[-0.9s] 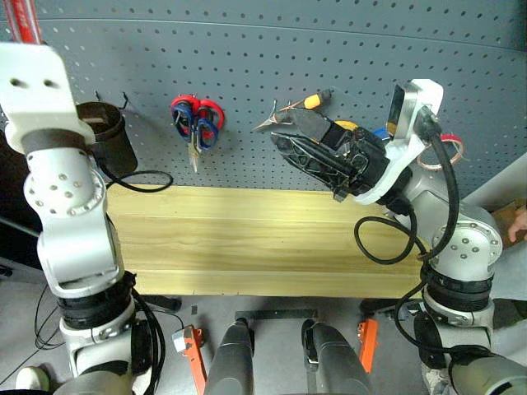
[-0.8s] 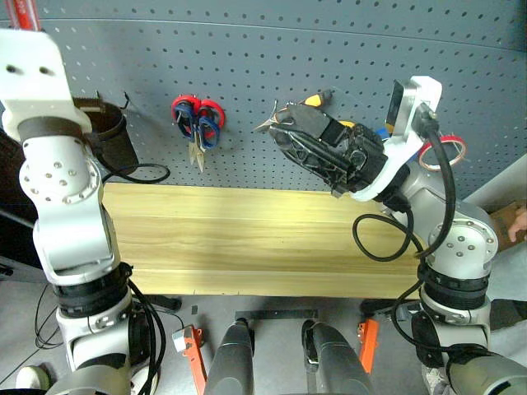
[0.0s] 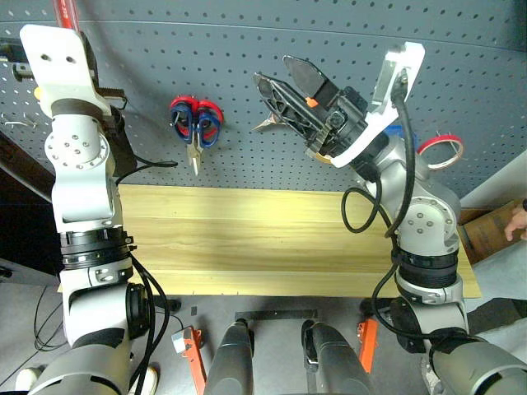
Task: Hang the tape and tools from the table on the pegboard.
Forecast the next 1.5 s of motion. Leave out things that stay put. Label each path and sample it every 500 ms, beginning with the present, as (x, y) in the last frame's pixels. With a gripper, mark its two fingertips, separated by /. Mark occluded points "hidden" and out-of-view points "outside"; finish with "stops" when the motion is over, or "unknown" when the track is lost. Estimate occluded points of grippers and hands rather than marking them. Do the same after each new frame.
red-handled screwdriver: (77, 52) (86, 117) (96, 133) (115, 126)
left gripper: (54, 40)/(82, 34) (54, 115)/(93, 113) (52, 129)/(105, 123) (86, 113)/(148, 109)
right gripper: (254, 75)/(285, 57) (258, 81)/(288, 61) (259, 91)/(290, 71) (264, 104)/(293, 79)

